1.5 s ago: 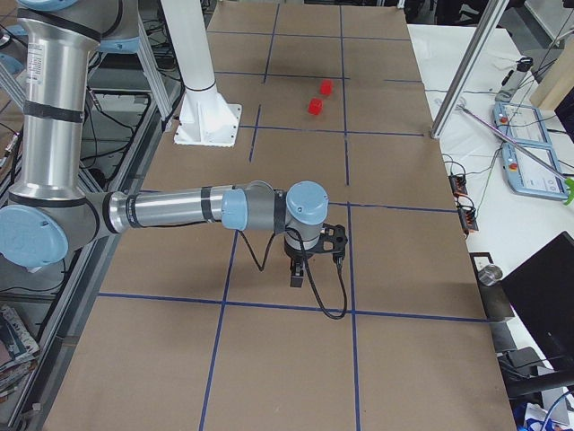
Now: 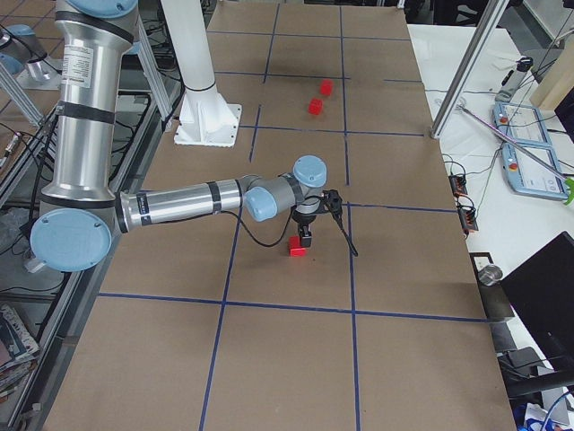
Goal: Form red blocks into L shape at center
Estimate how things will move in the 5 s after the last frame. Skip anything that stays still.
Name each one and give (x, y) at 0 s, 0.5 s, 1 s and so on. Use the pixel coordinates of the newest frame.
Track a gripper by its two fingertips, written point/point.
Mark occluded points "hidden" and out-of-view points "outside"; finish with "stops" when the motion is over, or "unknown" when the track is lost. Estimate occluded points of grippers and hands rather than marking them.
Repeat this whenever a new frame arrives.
red block: (297, 246) (297, 246) (297, 246) (297, 245) (297, 245) (299, 216) (302, 162) (303, 139) (304, 124) stops
robot's right gripper: (298, 220)/(302, 244) (294, 221)/(295, 244) (297, 232)/(298, 255) (297, 229)/(297, 251) (297, 232)/(297, 252) (301, 219)/(301, 232) (304, 156)/(305, 167) (304, 120)/(302, 130) stops

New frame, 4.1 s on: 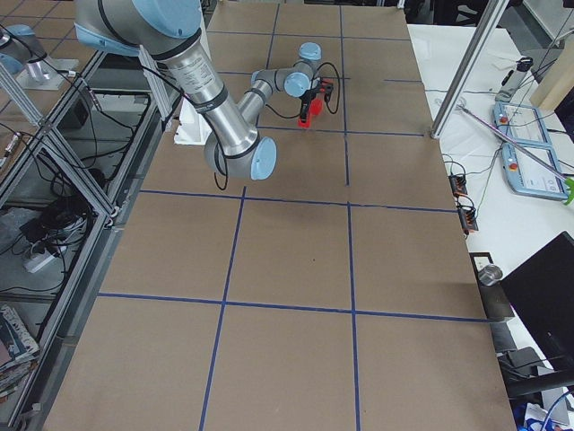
robot's left gripper: outside outside outside outside outside (332, 3)/(331, 9) (325, 41)/(324, 49) (315, 74)/(310, 83) (316, 88)/(311, 98) (319, 95)/(313, 105) (318, 99)/(313, 108)
robot's right gripper: (305, 114)/(303, 122) (304, 116)/(301, 124) (303, 118)/(301, 126) (303, 117)/(300, 127) (305, 109)/(301, 123) (311, 102)/(307, 120) (310, 115)/(305, 134) (304, 128)/(299, 147) stops

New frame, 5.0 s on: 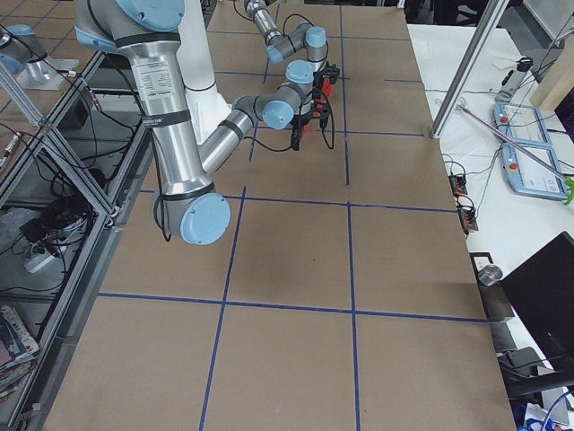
red block: (315, 106) (317, 111) (319, 115) (319, 120) (314, 123) stops
robot's left gripper: (318, 99)/(313, 108) (319, 103)/(315, 109) (327, 108)/(325, 115) (320, 116)/(319, 123) (316, 117)/(316, 125) (315, 117)/(314, 124) (312, 118)/(311, 126) (312, 119)/(311, 126) (312, 115)/(311, 127) (316, 105)/(315, 116) (327, 82)/(324, 93)

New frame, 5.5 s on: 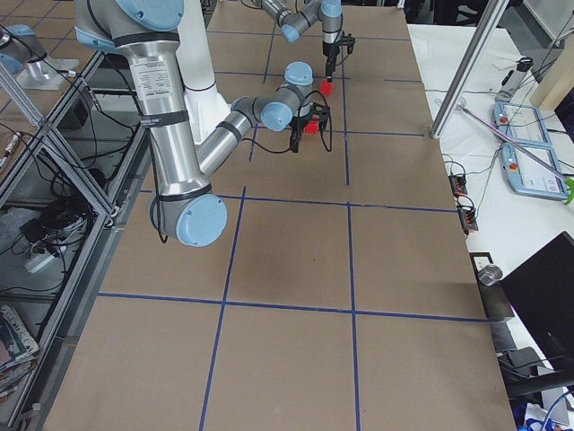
red block: (326, 87) (326, 87) (326, 87) (326, 87) (326, 87) (326, 87) (329, 87) (331, 87) (330, 90) (324, 96) (318, 103)
robot's left gripper: (332, 71)/(329, 82) (333, 73)/(331, 83) (330, 76)/(328, 86) (326, 80)/(323, 90) (327, 81)/(324, 90) (328, 81)/(326, 90) (328, 82)/(325, 91) (330, 83)/(329, 90) (330, 87)/(335, 92) (319, 96)/(328, 100) (314, 101)/(325, 102)

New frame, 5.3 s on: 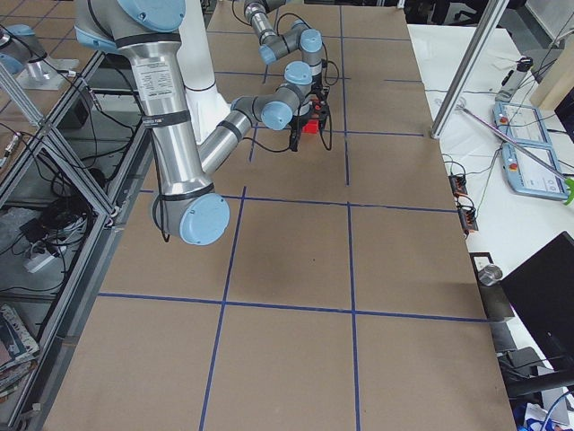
robot's left gripper: (308, 105)/(319, 106) (304, 110)/(315, 111) (305, 113)/(316, 113) (305, 114)/(317, 114) (306, 115)/(317, 114) (306, 115)/(317, 115) (302, 114)/(321, 114) (303, 105)/(322, 107) (300, 76)/(316, 81) (304, 49)/(314, 57) (316, 15)/(319, 25)
robot's right gripper: (299, 131)/(294, 150) (299, 132)/(294, 151) (299, 133)/(294, 151) (299, 133)/(294, 151) (299, 132)/(294, 151) (299, 133)/(294, 151) (298, 132)/(294, 151) (299, 132)/(294, 150) (309, 135)/(304, 154) (324, 150)/(319, 171) (327, 176)/(324, 200)

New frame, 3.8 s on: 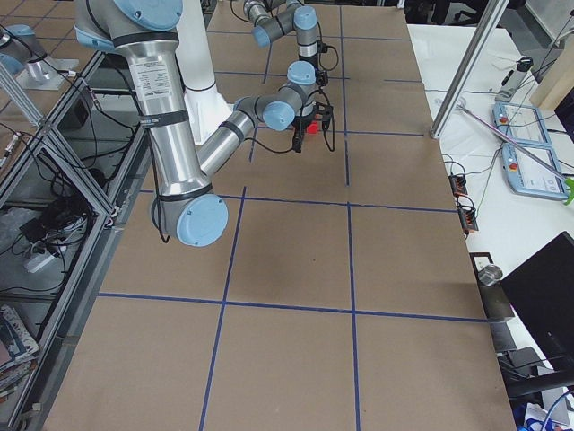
robot's left gripper: (302, 90)/(320, 93) (301, 59)/(313, 66) (309, 29)/(315, 38) (324, 3)/(325, 12) outside outside outside outside stops
robot's right gripper: (303, 132)/(298, 151) (319, 142)/(313, 162) (326, 165)/(323, 188) (331, 190)/(329, 215) (328, 213)/(328, 240) (310, 231)/(308, 258) (305, 232)/(305, 260) (302, 233)/(301, 261) stops

